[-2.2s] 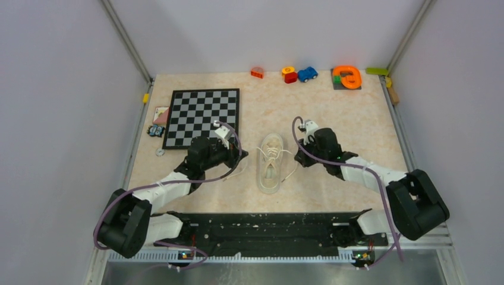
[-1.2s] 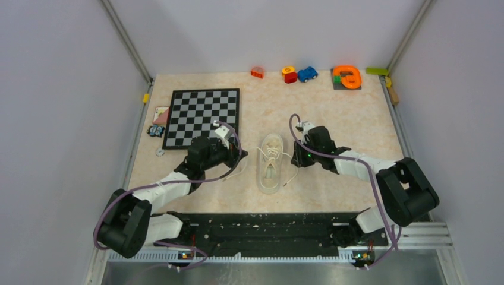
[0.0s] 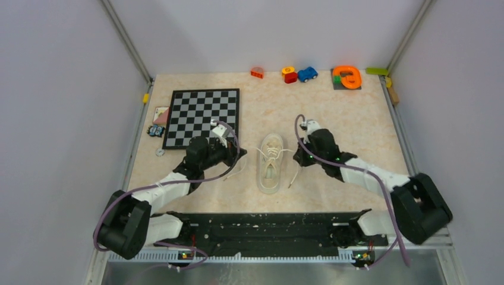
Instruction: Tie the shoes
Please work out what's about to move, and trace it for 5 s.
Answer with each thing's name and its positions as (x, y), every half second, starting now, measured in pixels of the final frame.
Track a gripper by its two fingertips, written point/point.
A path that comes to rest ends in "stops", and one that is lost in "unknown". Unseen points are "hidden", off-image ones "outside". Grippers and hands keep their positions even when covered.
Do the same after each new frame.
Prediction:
robot's left gripper: (246, 151)/(246, 151) (237, 152)/(237, 152) (244, 145)/(244, 145) (251, 141)/(251, 141) (257, 136)/(257, 136) (264, 139)/(264, 139) (269, 143)/(269, 143) (269, 138)/(269, 138) stops
robot's right gripper: (295, 156)/(295, 156) (308, 154)/(308, 154) (293, 149)/(293, 149) (285, 149)/(285, 149) (280, 143)/(280, 143) (278, 142)/(278, 142) (278, 142)/(278, 142) (278, 139)/(278, 139) (277, 140)/(277, 140) (277, 146)/(277, 146) (276, 144)/(276, 144)

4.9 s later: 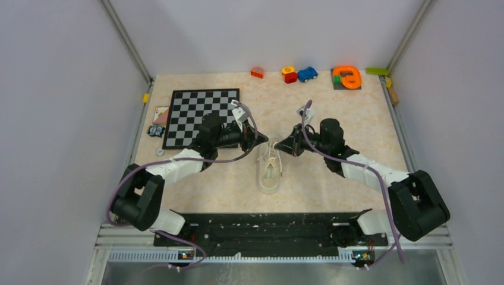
robot's left gripper: (268, 138)/(268, 138) (268, 138)/(268, 138) (267, 137)/(267, 137) (267, 137)/(267, 137) (267, 137)/(267, 137) (267, 137)/(267, 137) (267, 138)/(267, 138) (269, 138)/(269, 138) (262, 139)/(262, 139) (244, 148)/(244, 148) (244, 155)/(244, 155)
robot's right gripper: (275, 145)/(275, 145) (278, 147)/(278, 147) (275, 146)/(275, 146) (275, 144)/(276, 143) (278, 143)/(279, 142) (278, 139)/(279, 138) (276, 139)/(276, 139) (272, 136)/(273, 136) (276, 135)/(276, 135) (273, 135)/(274, 134) (269, 133)/(270, 133)

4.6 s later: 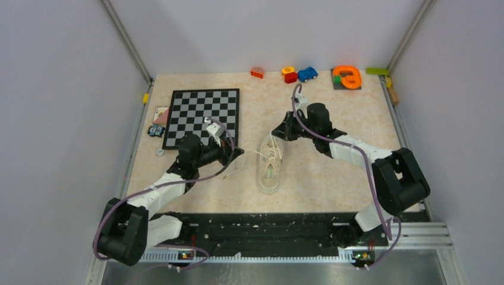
robot's right gripper: (271, 133)/(272, 133) (269, 136)/(271, 136) (272, 133)/(277, 133) (277, 136)/(283, 135) (278, 141)/(282, 140) (277, 143)/(280, 142) (276, 143)/(278, 142) (276, 145)/(279, 144) (279, 146)/(279, 146) (276, 154)/(276, 154) (276, 147)/(276, 147)

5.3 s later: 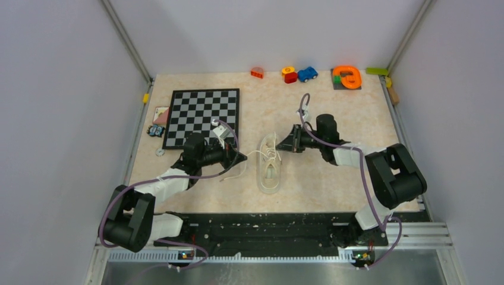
robot's left gripper: (247, 157)/(247, 157) (247, 157)/(247, 157) (247, 157)/(247, 157) (247, 157)/(247, 157) (247, 157)/(247, 157) (247, 157)/(247, 157) (247, 157)/(247, 157) (247, 157)/(247, 157) (248, 155)/(248, 155) (256, 147)/(256, 147) (260, 139)/(260, 139)

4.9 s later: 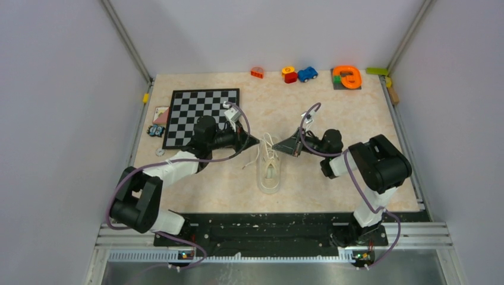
robot's left gripper: (259, 141)/(259, 141) (263, 134)/(263, 134) (272, 137)/(272, 137) (277, 139)/(280, 143) (251, 136)/(265, 146) (249, 138)/(263, 145) (261, 144)/(271, 151) (266, 146)/(274, 153) (269, 150)/(273, 153) (269, 153)/(269, 153) (268, 153)/(268, 153)

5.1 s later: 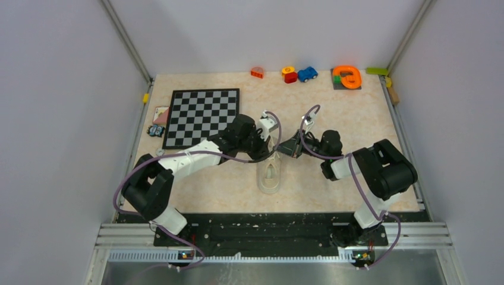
robot's left gripper: (269, 154)/(269, 154) (271, 154)/(271, 154) (270, 153)/(270, 153) (271, 153)/(271, 153) (271, 154)/(271, 154) (272, 154)/(272, 154) (272, 153)/(272, 153) (273, 153)/(273, 153) (273, 153)/(273, 153) (263, 145)/(270, 154) (250, 129)/(258, 135)

